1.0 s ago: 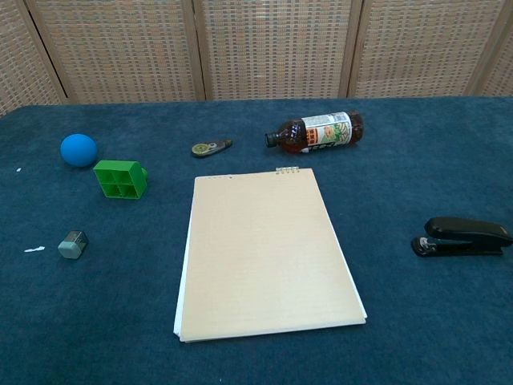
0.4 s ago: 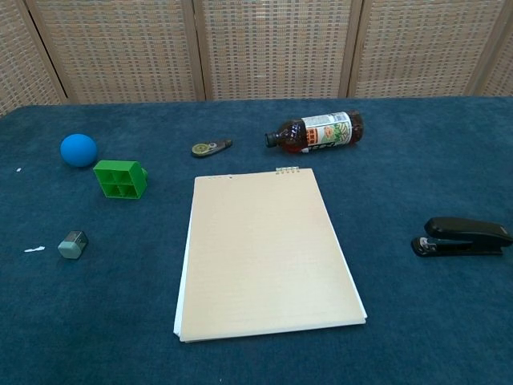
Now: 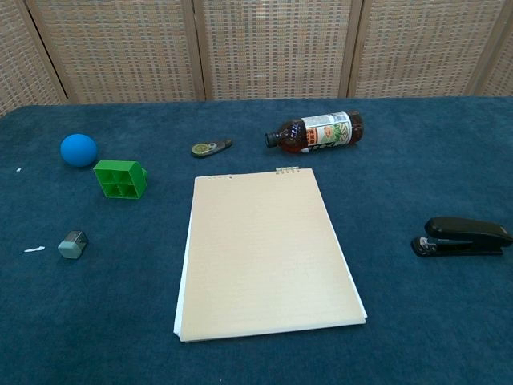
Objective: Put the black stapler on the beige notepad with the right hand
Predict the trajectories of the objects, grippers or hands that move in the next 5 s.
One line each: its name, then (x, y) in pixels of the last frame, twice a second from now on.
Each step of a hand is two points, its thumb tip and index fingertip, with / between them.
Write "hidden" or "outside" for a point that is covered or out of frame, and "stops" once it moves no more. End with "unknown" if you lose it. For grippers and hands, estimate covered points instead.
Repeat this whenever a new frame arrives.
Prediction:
black stapler: (463, 237) (463, 237) (463, 237) (463, 237) (461, 236) (452, 234) (400, 219) (301, 234) (275, 256) (274, 261) (274, 261)
five-fingered robot hand: outside outside (511, 252)/(499, 189) (506, 259)/(480, 204) (475, 260)/(455, 219) (456, 250)/(451, 222) (402, 234)/(401, 206) (306, 249)/(303, 218) (279, 267)/(267, 236) (295, 269)/(260, 206) (396, 231)/(354, 148)

